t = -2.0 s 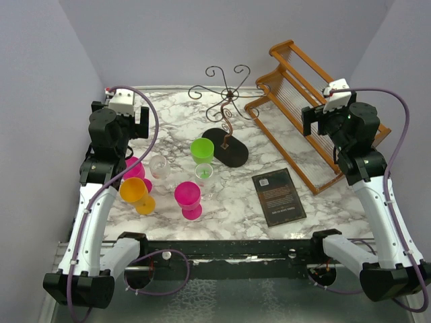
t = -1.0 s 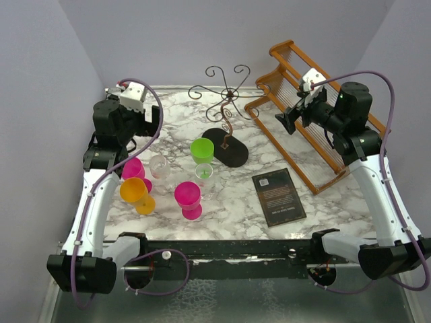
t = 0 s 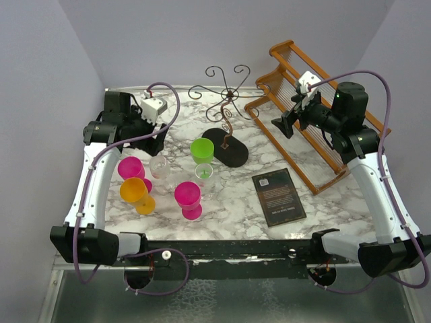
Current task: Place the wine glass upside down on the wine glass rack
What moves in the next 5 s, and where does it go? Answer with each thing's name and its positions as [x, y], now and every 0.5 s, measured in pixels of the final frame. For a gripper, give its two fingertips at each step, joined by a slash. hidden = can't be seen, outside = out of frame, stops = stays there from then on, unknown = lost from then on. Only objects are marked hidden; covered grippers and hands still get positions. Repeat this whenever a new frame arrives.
clear wine glass: [161, 170] [161, 170] [163, 171] [153, 128] [154, 70] [195, 57] [202, 57] [209, 55] [223, 46] [229, 51] [240, 60]
robot's left gripper: [145, 135]/[163, 147] [150, 150]/[160, 158] [156, 160]/[157, 161] [145, 123]/[145, 124] [134, 64]/[135, 64] [174, 54]/[175, 54] [179, 53]/[180, 54] [178, 59]/[184, 60] [154, 63]/[176, 67] [146, 67]/[170, 75] [146, 68]/[170, 77]
robot's right gripper: [272, 120]/[291, 99] [272, 120]/[290, 99] [272, 121]/[290, 100] [273, 115]/[292, 94] [262, 89]/[282, 67] [229, 79]/[243, 63] [236, 59]/[241, 56] [242, 55]/[244, 54] [261, 40]/[263, 39] [258, 33]/[259, 32] [247, 44]/[248, 43]

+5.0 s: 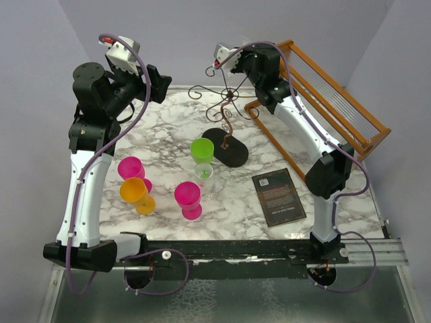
clear wine glass: [240, 61] [237, 67] [236, 69] [240, 71] [246, 74] [249, 76] [246, 73] [245, 71] [242, 74] [239, 79] [238, 81]
robot's left gripper: [146, 68]/[170, 77] [144, 66]/[169, 75] [144, 67]/[168, 75] [144, 68]/[169, 77] [144, 68]/[169, 76] [145, 69]/[169, 78] [144, 69]/[169, 78] [144, 69]/[169, 78] [145, 71]/[169, 80] [145, 74]/[170, 83] [145, 76]/[169, 86]
robot's right gripper: [246, 47]/[246, 45] [238, 51]/[238, 50] [240, 51]/[240, 49] [241, 60]/[241, 59] [247, 58]/[247, 57] [253, 61]/[253, 60] [252, 57]/[252, 56] [249, 54]/[249, 52] [245, 57]/[245, 56] [241, 64]/[241, 62] [239, 68]/[239, 66]

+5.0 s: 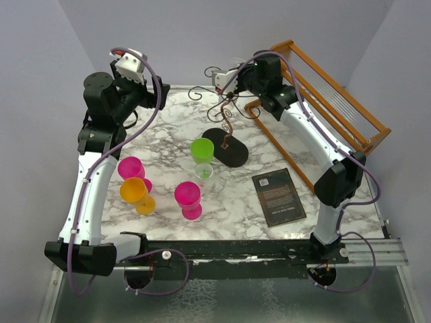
green wine glass: [203, 155] [203, 155] [203, 155] [203, 155] [203, 155] [203, 155] [203, 155] [203, 155] [203, 155] [199, 155] [181, 147]
robot's left gripper: [145, 76]/[169, 85] [143, 79]/[168, 89] [142, 82]/[167, 91] [141, 82]/[166, 91] [141, 83]/[165, 93] [141, 90]/[165, 100] [148, 123]/[167, 136] [174, 136]/[191, 143] [188, 143]/[199, 147] [189, 145]/[191, 146] [170, 136]/[170, 137]
robot's right gripper: [239, 67]/[240, 65] [238, 68]/[238, 65] [236, 70]/[236, 65] [234, 75]/[234, 67] [231, 77]/[232, 67] [237, 66]/[242, 54] [258, 88]/[275, 66] [261, 99]/[277, 77] [264, 99]/[281, 76] [264, 99]/[281, 76] [268, 96]/[289, 73]

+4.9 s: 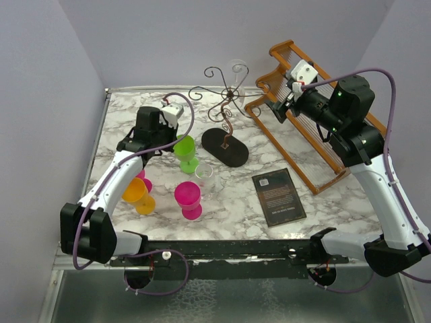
green wine glass: [186, 153] [159, 113] [184, 76] [208, 69] [216, 75] [217, 75] [222, 80] [234, 76] [273, 50] [298, 58] [292, 66]
robot's left gripper: [176, 141]/[177, 141] [141, 102]/[141, 102] [135, 49]/[136, 50] [182, 58]/[183, 58] [194, 63]/[194, 63] [194, 64]/[194, 64] [196, 66]/[197, 66] [190, 72]/[198, 76] [171, 73]/[193, 85] [164, 74]/[189, 86] [164, 73]/[188, 86]
robot's right gripper: [265, 98]/[285, 75] [283, 89]/[309, 68] [285, 92]/[311, 70] [258, 93]/[277, 74] [246, 84]/[252, 80] [245, 83]/[248, 82] [247, 81]/[248, 81] [262, 72]/[263, 71] [301, 47]/[302, 47] [334, 37]/[336, 37] [323, 67]/[324, 66]

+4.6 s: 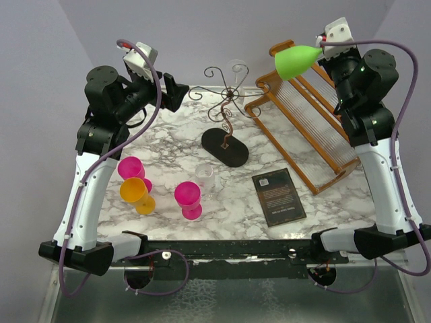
green wine glass: [301, 59] [289, 69] [277, 78] [268, 85] [262, 91] [256, 96] [256, 101] [257, 103] [263, 104] [266, 104] [267, 103]
robot's right gripper: [338, 44]/[339, 44] [314, 71]/[315, 70] [289, 73]/[289, 72] [275, 62]/[275, 61] [265, 66]/[265, 65] [259, 73]/[259, 72] [256, 78]/[256, 77] [259, 80]/[259, 79] [265, 82]/[265, 81] [269, 81]/[269, 80] [269, 80]/[269, 79]

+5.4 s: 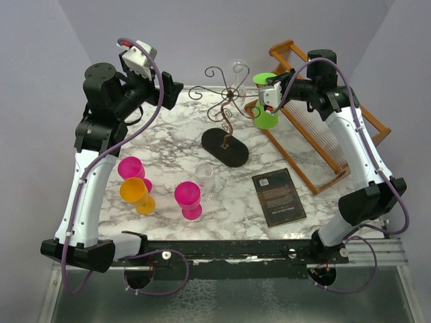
green wine glass: [265, 104] [263, 106] [261, 108] [259, 106] [257, 103] stops
robot's left gripper: [157, 71]/[183, 84] [157, 71]/[182, 84] [156, 71]/[182, 85] [155, 72]/[181, 85] [154, 73]/[179, 87] [157, 90]/[181, 104] [177, 136]/[193, 151] [188, 152]/[199, 169] [197, 159]/[204, 171] [204, 164]/[206, 169] [206, 165]/[207, 169]
robot's right gripper: [266, 82]/[266, 80] [262, 84]/[262, 81] [260, 88]/[260, 84] [259, 92]/[259, 87] [258, 95]/[257, 89] [261, 94]/[261, 86] [280, 97]/[286, 83] [288, 115]/[303, 95] [289, 115]/[303, 95] [287, 116]/[301, 97] [286, 116]/[300, 97]

